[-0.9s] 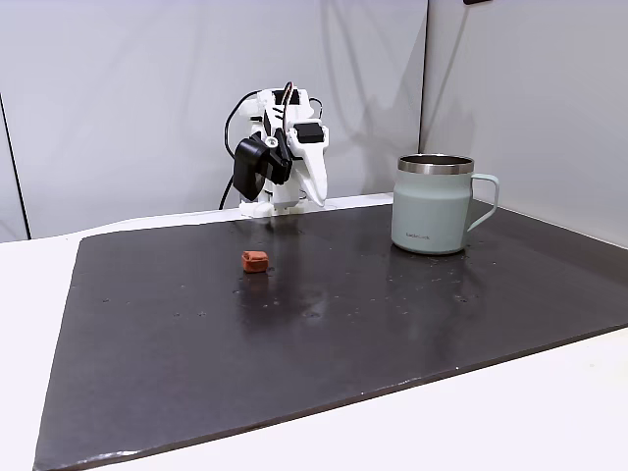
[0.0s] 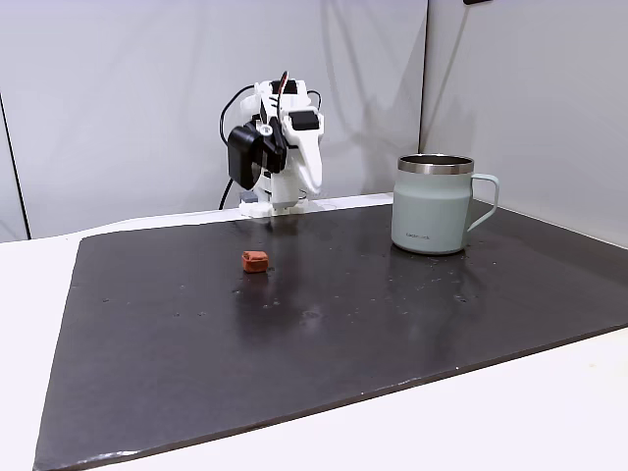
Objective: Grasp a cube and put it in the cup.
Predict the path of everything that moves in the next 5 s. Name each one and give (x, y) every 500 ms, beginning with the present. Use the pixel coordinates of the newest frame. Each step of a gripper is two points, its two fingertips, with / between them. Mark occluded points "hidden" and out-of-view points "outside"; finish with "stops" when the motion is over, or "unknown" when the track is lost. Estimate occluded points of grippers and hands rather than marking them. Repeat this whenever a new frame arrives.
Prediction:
small red-orange cube: (255, 261) (255, 261) (255, 261) (255, 261) (255, 261) (255, 261) (255, 261) (254, 261) (251, 260) (255, 236) (265, 197)
white robot gripper: (317, 193)/(314, 191) (305, 152)/(302, 150) (252, 163)/(251, 159) (262, 180)/(252, 176) (271, 198)/(253, 193) (276, 218)/(252, 212) (266, 247)/(245, 234) (265, 264)/(245, 249) (259, 265)/(244, 252) (263, 241)/(249, 230) (272, 201)/(258, 192)

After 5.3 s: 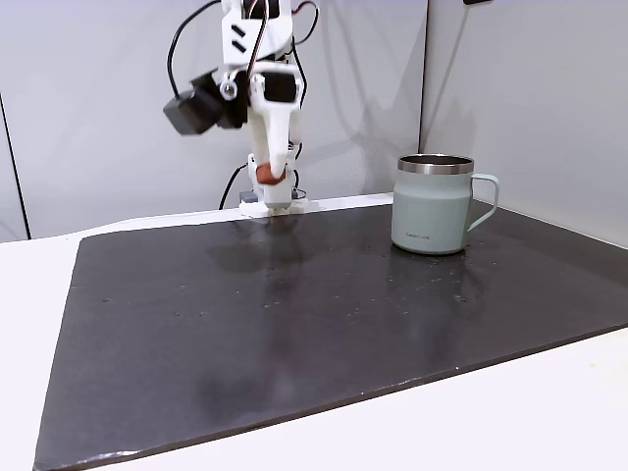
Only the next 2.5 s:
small red-orange cube: (271, 174) (297, 121) (383, 104) (427, 125) (427, 129) hidden
white robot gripper: (278, 177)/(263, 169) (305, 121)/(288, 120) (394, 102)/(372, 104) (439, 125)/(416, 126) (440, 129)/(415, 131) (446, 132)/(410, 138)

